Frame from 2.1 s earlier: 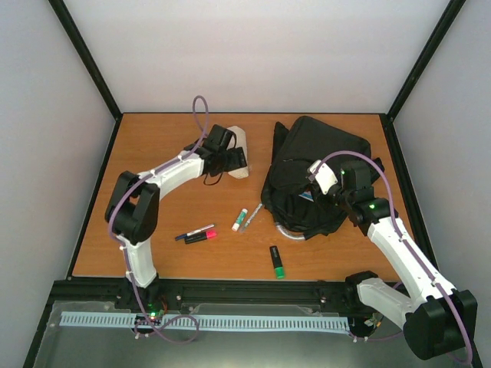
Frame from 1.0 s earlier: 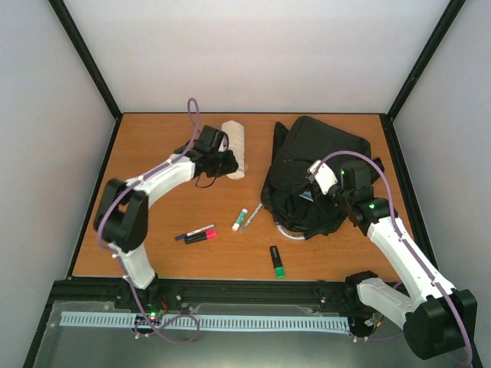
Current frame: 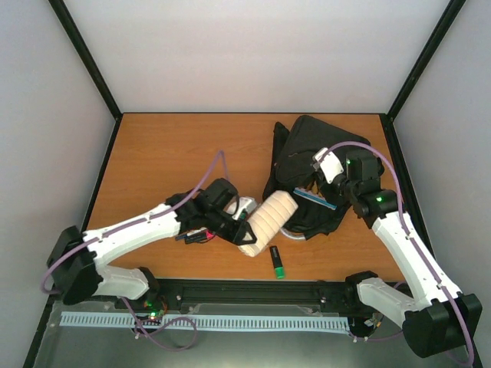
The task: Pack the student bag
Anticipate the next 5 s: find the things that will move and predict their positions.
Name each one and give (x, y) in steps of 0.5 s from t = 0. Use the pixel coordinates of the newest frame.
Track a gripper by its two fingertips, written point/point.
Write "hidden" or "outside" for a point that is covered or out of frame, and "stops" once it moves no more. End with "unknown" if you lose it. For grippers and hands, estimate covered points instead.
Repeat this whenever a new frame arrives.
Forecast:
beige pencil case: (267, 223) (294, 212) (299, 200) (299, 194) (297, 193) hidden hidden hidden hidden hidden hidden
robot's left gripper: (250, 239)/(255, 241) (278, 225)/(283, 227) (284, 198)/(294, 202) (265, 196)/(283, 201) (262, 227)/(266, 227) (280, 217)/(280, 217) (289, 199)/(289, 199) (292, 199)/(292, 199) (271, 215)/(291, 220) (243, 202)/(267, 207) (208, 187)/(237, 186)
robot's right gripper: (318, 173)/(319, 173) (318, 179)/(319, 178) (317, 179)/(318, 179) (316, 183)/(316, 182) (316, 184)/(316, 183) (315, 185)/(316, 184) (314, 186)/(315, 185) (314, 186)/(315, 186) (314, 187)/(315, 186) (312, 189)/(314, 187) (310, 202)/(312, 199)

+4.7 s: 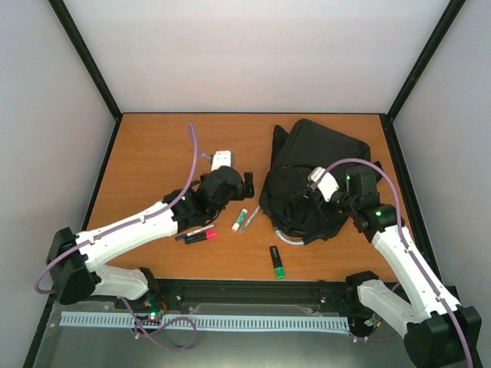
black highlighter with green cap: (277, 261) (277, 261) (276, 262) (274, 263) (272, 264) (271, 265) (271, 265) (269, 265) (241, 257) (218, 251) (218, 251)
robot's left gripper: (221, 175)/(251, 175) (222, 193)/(249, 197) (248, 226)/(269, 234) (261, 243)/(285, 255) (252, 243)/(274, 255) (248, 242)/(265, 257) (267, 257)/(274, 276) (272, 262)/(274, 270) (237, 249)/(242, 255) (216, 241)/(229, 248) (225, 221)/(247, 230)
robot's right gripper: (310, 193)/(312, 191) (315, 207)/(317, 205) (343, 210)/(345, 208) (339, 218)/(354, 204) (335, 205)/(356, 192) (334, 204)/(356, 191) (333, 204)/(354, 191) (332, 205)/(353, 192) (331, 207)/(352, 194) (330, 211)/(349, 199) (330, 212)/(349, 199)

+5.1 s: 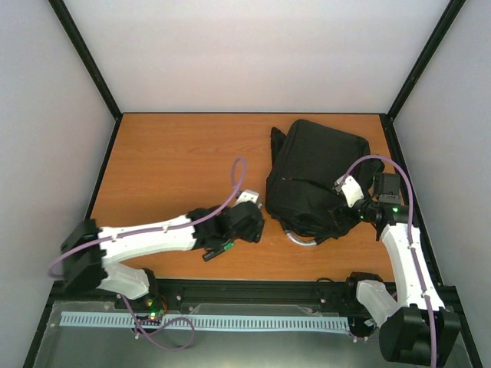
black backpack: (318, 179) (318, 179) (319, 179) (321, 181) (330, 187) (341, 189) (344, 189) (347, 190) (341, 189) (335, 188) (335, 188)
robot's left gripper: (238, 215)/(261, 223) (252, 184)/(274, 186) (247, 191)/(267, 193) (240, 194)/(259, 195) (258, 199)/(272, 205) (279, 208)/(289, 219) (294, 202)/(301, 214) (302, 202)/(308, 215) (306, 224)/(311, 236) (283, 225)/(290, 238) (245, 208)/(260, 220)
robot's right gripper: (328, 212)/(347, 199) (322, 224)/(339, 202) (304, 217)/(317, 194) (316, 206)/(317, 205) (342, 213)/(343, 212) (359, 217)/(360, 216) (344, 226)/(358, 209) (362, 187)/(382, 180) (345, 190)/(362, 185) (338, 179)/(357, 170) (299, 227)/(311, 205)

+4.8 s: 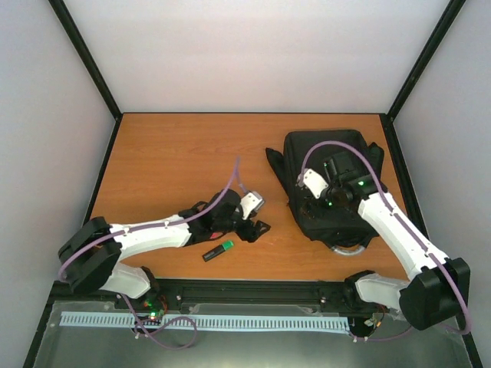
robot's left gripper: (257, 214)/(270, 228) (257, 200)/(269, 209) (277, 203)/(285, 213) (286, 203)/(292, 212) (288, 207)/(290, 210) (288, 209)/(288, 209) (288, 207)/(290, 208) (289, 205)/(290, 206) (285, 216)/(285, 216) (277, 203)/(287, 213) (286, 206)/(290, 211)
robot's right gripper: (302, 213)/(317, 195) (311, 236)/(317, 218) (320, 231)/(327, 216) (320, 232)/(327, 217) (320, 232)/(327, 217) (320, 232)/(328, 217) (319, 233)/(327, 218) (319, 233)/(327, 219) (309, 226)/(319, 208) (323, 218)/(335, 203) (327, 219)/(340, 206)

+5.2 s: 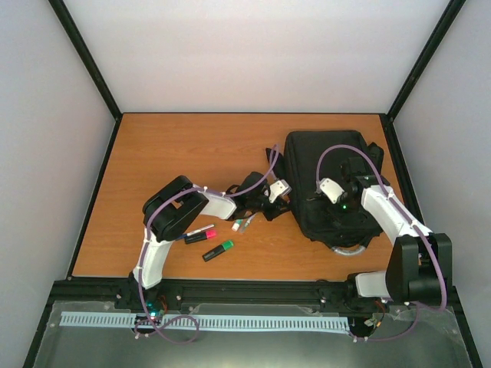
black backpack: (335, 188) (333, 188) (331, 188) (327, 188) (324, 189) (323, 188) (321, 185) (320, 187) (323, 179) (325, 166) (325, 166)
robot's left gripper: (288, 205)/(290, 208) (287, 209)/(287, 209) (294, 230)/(294, 230) (302, 242)/(302, 242) (293, 234)/(293, 234) (279, 218)/(279, 218) (281, 229)/(281, 229) (302, 249)/(302, 249) (324, 238)/(324, 239) (301, 226)/(310, 236) (285, 189)/(301, 193)
robot's right gripper: (327, 219)/(339, 206) (326, 219)/(337, 208) (321, 220)/(332, 211) (320, 221)/(332, 211) (321, 229)/(333, 211) (311, 237)/(318, 217) (308, 223)/(315, 208) (316, 229)/(327, 209) (333, 228)/(349, 209) (344, 224)/(360, 211) (342, 230)/(357, 218)

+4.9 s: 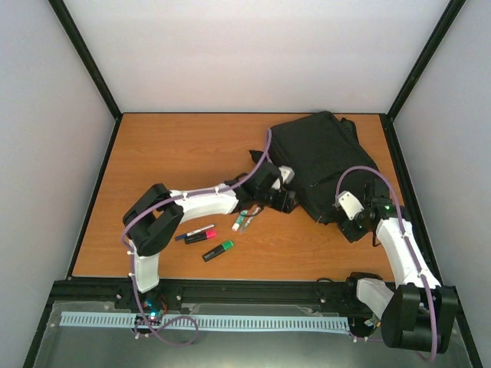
black backpack: (325, 166) (325, 166) (325, 166) (318, 168) (296, 165) stops
robot's left gripper: (285, 198)/(300, 203) (291, 180)/(306, 179) (282, 183)/(299, 180) (288, 180)/(288, 180) (266, 197)/(280, 194) (288, 207)/(296, 221) (305, 205)/(308, 223) (308, 205)/(309, 221) (317, 200)/(317, 200) (321, 197)/(321, 197) (321, 196)/(321, 196)
robot's right gripper: (342, 231)/(357, 219) (340, 228)/(356, 217) (340, 227)/(356, 216) (338, 222)/(353, 212) (340, 199)/(356, 190) (339, 215)/(356, 204) (339, 222)/(356, 212) (348, 220)/(365, 212) (344, 226)/(357, 217) (334, 218)/(344, 211) (326, 210)/(335, 202)

